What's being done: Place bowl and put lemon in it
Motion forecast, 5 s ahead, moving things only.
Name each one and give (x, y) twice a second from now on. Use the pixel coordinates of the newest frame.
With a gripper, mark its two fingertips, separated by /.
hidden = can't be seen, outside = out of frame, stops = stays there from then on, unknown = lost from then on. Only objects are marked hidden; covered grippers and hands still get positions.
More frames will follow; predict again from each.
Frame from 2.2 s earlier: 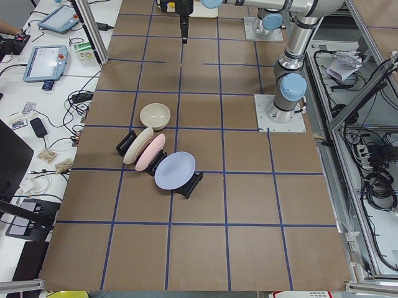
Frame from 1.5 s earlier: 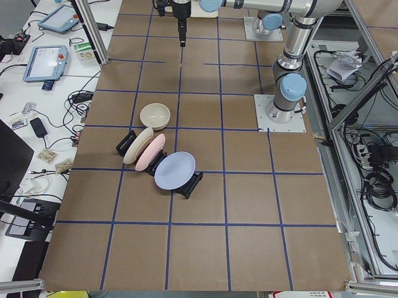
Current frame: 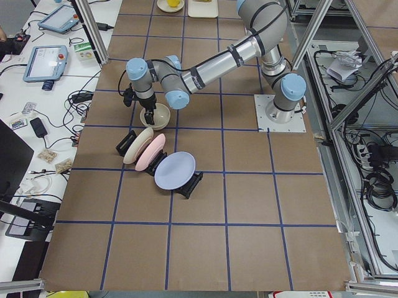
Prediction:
cream bowl: (155, 116) (155, 116) (155, 116) (155, 116) (155, 113) (154, 109) (158, 89) (165, 68) (170, 53) (173, 55) (176, 57)
right gripper: (150, 125)/(150, 120) (151, 126)/(152, 122) (153, 128)/(153, 123) (154, 129)/(154, 125) (153, 126)/(153, 122) (152, 122)/(153, 119) (156, 101)/(157, 99) (164, 79)/(164, 76) (169, 62)/(170, 60) stops

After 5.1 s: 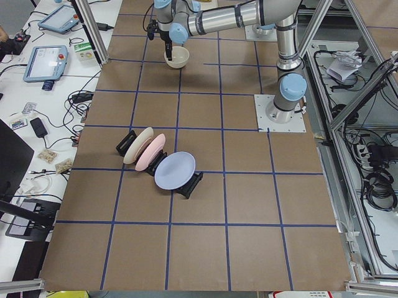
yellow lemon: hidden (177, 13) (177, 24) (176, 41) (176, 53) (177, 57) stops
right gripper: (169, 61)/(171, 60) (170, 53)/(171, 52) (172, 50)/(173, 48) (176, 50)/(176, 48) (178, 49)/(178, 47) stops
left gripper: outside (173, 14)/(180, 11) (173, 25)/(180, 21) (172, 43)/(179, 38) (172, 56)/(179, 50) (173, 60)/(180, 54) (172, 57)/(179, 50) (172, 55)/(179, 48) outside outside outside

